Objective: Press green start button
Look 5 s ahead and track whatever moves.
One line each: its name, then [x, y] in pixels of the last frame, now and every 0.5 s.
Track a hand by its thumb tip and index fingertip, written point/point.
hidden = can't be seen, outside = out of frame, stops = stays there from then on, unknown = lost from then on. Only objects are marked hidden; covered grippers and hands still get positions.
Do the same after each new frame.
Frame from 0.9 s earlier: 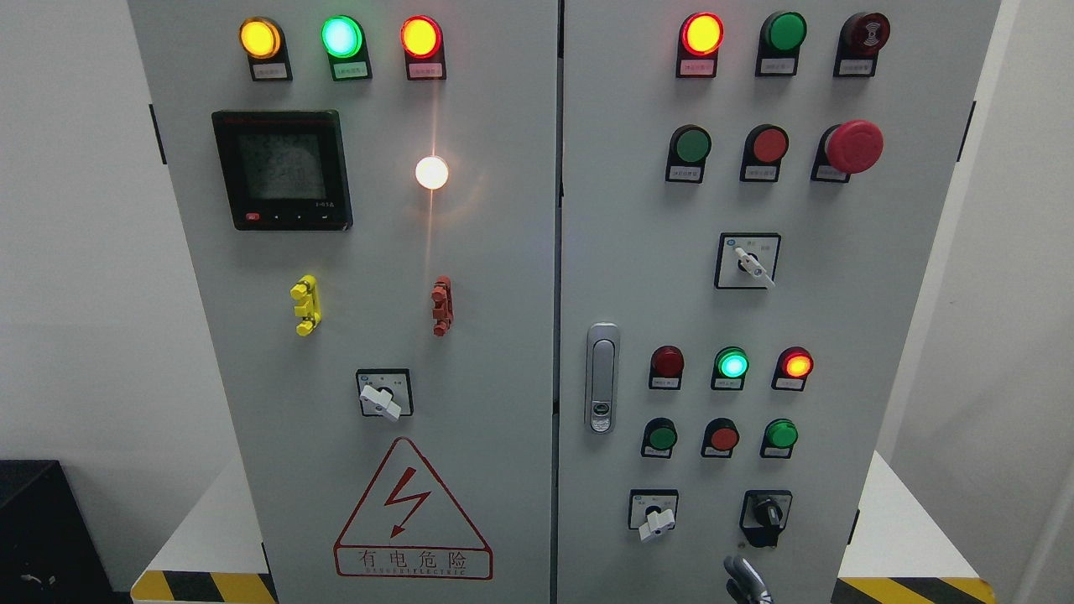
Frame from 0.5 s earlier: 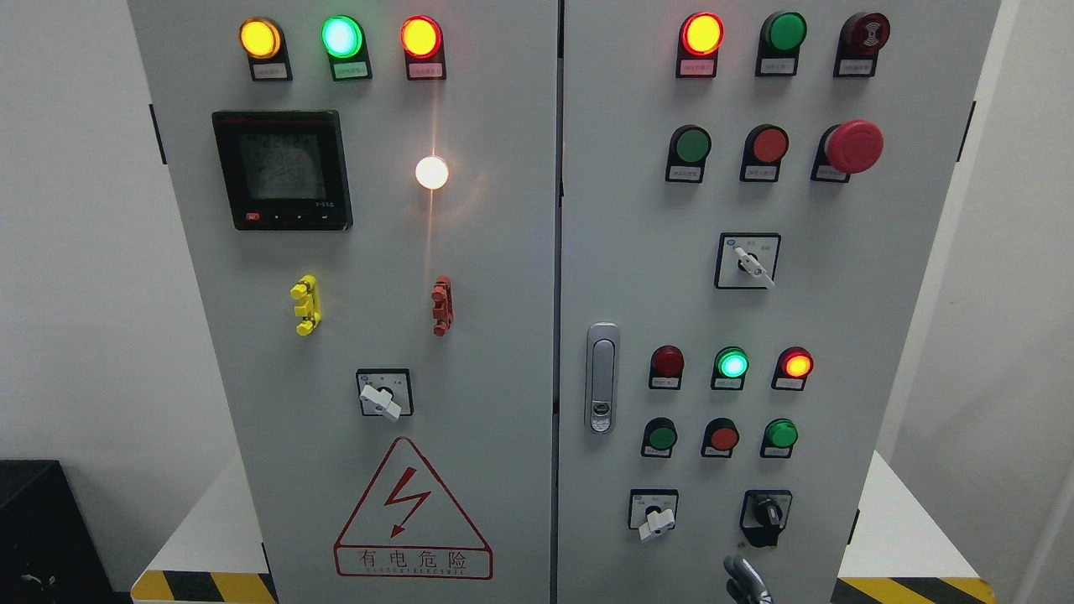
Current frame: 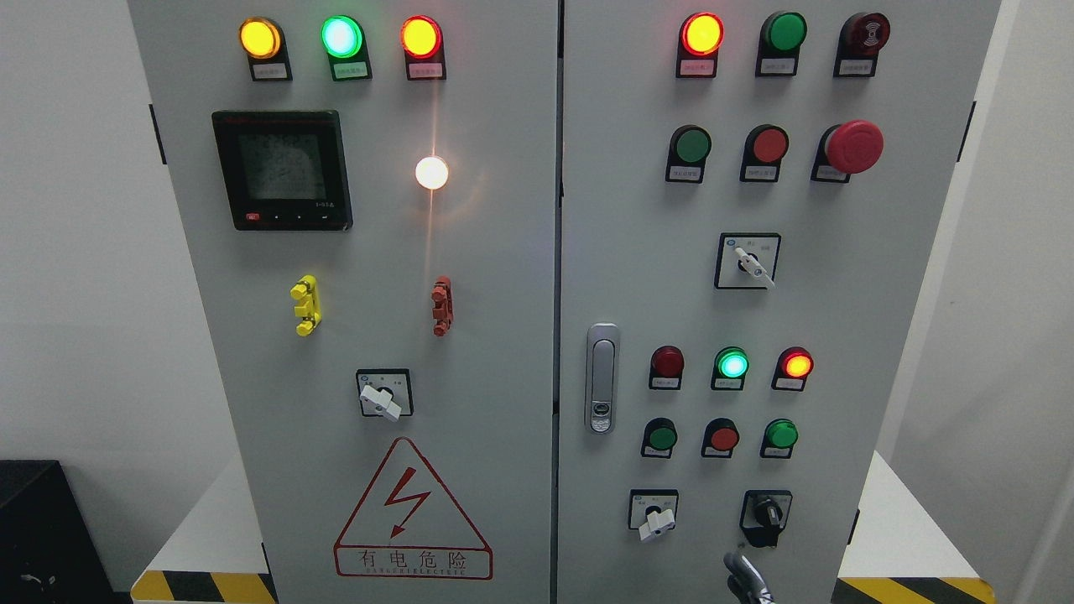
five-fingered robot hand: [685, 602]/[728, 557] [681, 602]/[735, 542] [674, 602]/[730, 518] [666, 599]/[726, 495] [662, 580]/[717, 476] [656, 559]/[705, 458] [650, 542]/[695, 451] [637, 536]/[677, 443] [628, 531]/[666, 436] [625, 527]/[663, 433] [631, 534]/[672, 440]

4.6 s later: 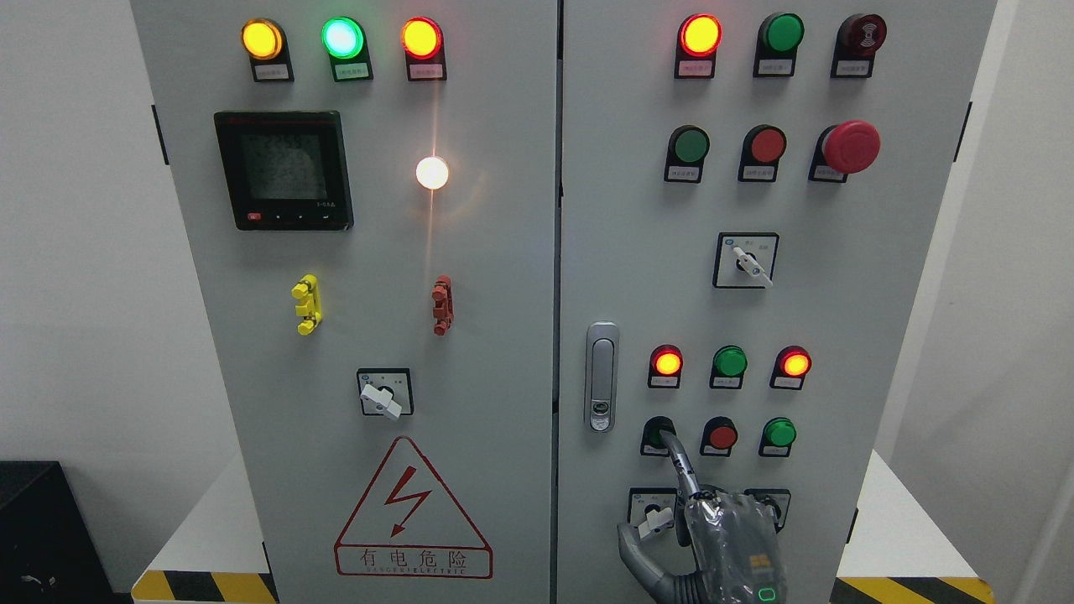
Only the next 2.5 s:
five-fingered robot hand: [624, 527]/[663, 433] [633, 536]/[675, 442] [641, 546]/[686, 452] [649, 555]/[698, 461] [663, 580]/[714, 477] [675, 599]/[727, 490]

